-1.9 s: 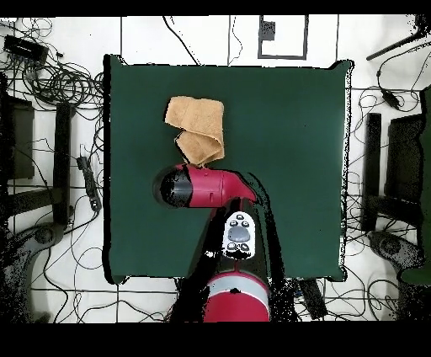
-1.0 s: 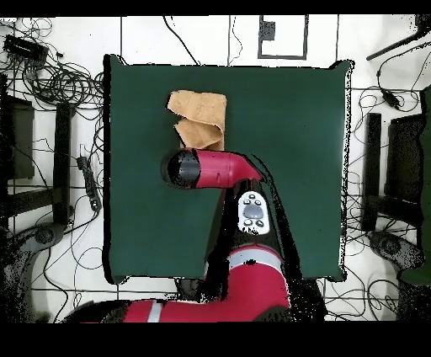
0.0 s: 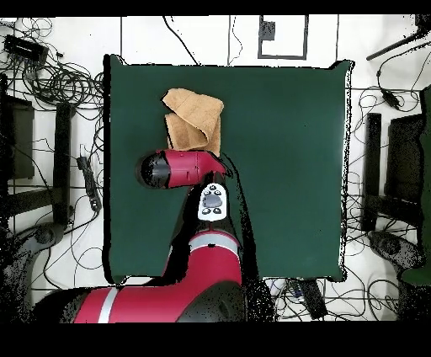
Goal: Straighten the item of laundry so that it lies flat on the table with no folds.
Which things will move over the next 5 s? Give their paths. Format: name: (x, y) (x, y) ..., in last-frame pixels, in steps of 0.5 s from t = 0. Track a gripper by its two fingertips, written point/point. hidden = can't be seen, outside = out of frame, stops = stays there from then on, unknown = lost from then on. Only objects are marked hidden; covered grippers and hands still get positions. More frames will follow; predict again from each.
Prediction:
tan towel: (194, 125) (194, 125) (194, 125) (194, 125) (194, 127) (198, 130) (201, 133) (202, 134) (202, 133) (204, 136) (206, 139)
gripper: (179, 160)/(179, 160) (179, 160)/(179, 160) (179, 159)/(179, 159) (178, 156)/(178, 156) (183, 163)/(183, 163) (205, 177)/(205, 177) (219, 184)/(219, 184) (219, 182)/(219, 182) (217, 180)/(217, 180) (225, 183)/(225, 183) (230, 188)/(230, 188)

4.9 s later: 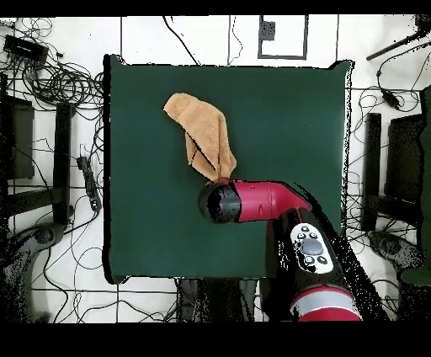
tan towel: (205, 139) (207, 140) (208, 142) (209, 143) (211, 145) (214, 149) (217, 152) stops
gripper: (229, 188)/(229, 188) (233, 187)/(233, 187) (238, 188)/(238, 188) (237, 190)/(237, 190) (240, 191)/(240, 191) (239, 202)/(239, 202) (237, 205)/(237, 205) (230, 206)/(242, 205) (228, 209)/(240, 207) (222, 210)/(234, 207) (225, 206)/(237, 203)

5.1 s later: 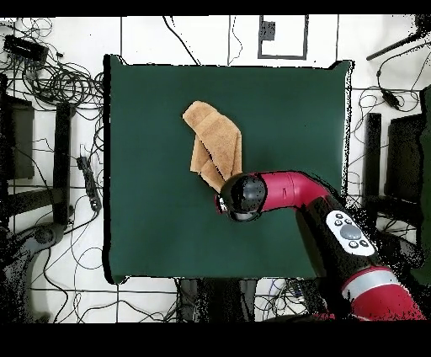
gripper: (225, 205)/(238, 203) (231, 197)/(244, 194) (232, 184)/(245, 181) (226, 174)/(239, 170) (224, 171)/(237, 168) (221, 163)/(235, 159) (215, 162)/(228, 158) (214, 161)/(228, 158) (214, 158)/(227, 154) (214, 154)/(227, 150) (207, 160)/(220, 155)

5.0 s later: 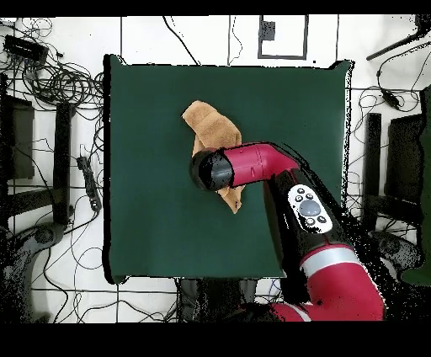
gripper: (207, 160)/(219, 156) (204, 162)/(216, 157) (206, 166)/(219, 161) (214, 170)/(227, 165) (216, 169)/(229, 165) (222, 170)/(235, 166) (226, 172)/(239, 168) (224, 176)/(237, 172) (223, 176)/(236, 172) (222, 177)/(235, 173) (219, 179)/(232, 174)

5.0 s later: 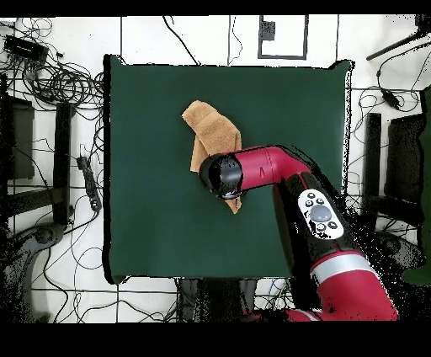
tan towel: (217, 152) (217, 152) (216, 152) (215, 153) (215, 152) (216, 151) (217, 149) (218, 148) (219, 141) (220, 136) (221, 136)
gripper: (219, 179)/(232, 174) (214, 178)/(226, 173) (210, 178)/(221, 174) (215, 177)/(215, 177) (215, 176)/(215, 176) (215, 170)/(215, 170) (217, 166)/(217, 166) (217, 166)/(217, 166) (219, 157)/(219, 157) (222, 152)/(222, 152) (223, 151)/(223, 151)

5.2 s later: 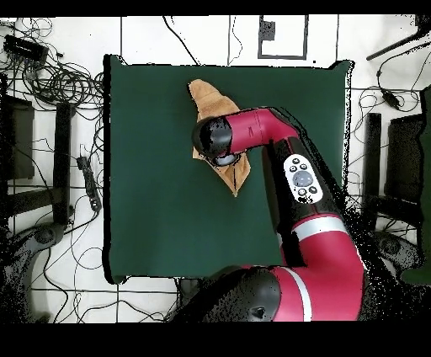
tan towel: (221, 135) (222, 134) (223, 132) (226, 131) (226, 133) (227, 132) (227, 131) (228, 131) (228, 131) stops
gripper: (224, 150)/(224, 150) (229, 147)/(229, 147) (233, 140)/(233, 140) (238, 136)/(238, 136) (246, 137)/(246, 137) (246, 136)/(246, 136) (247, 135)/(247, 135) (248, 132)/(248, 132) (250, 129)/(250, 129) (253, 127)/(253, 127) (259, 120)/(259, 120)

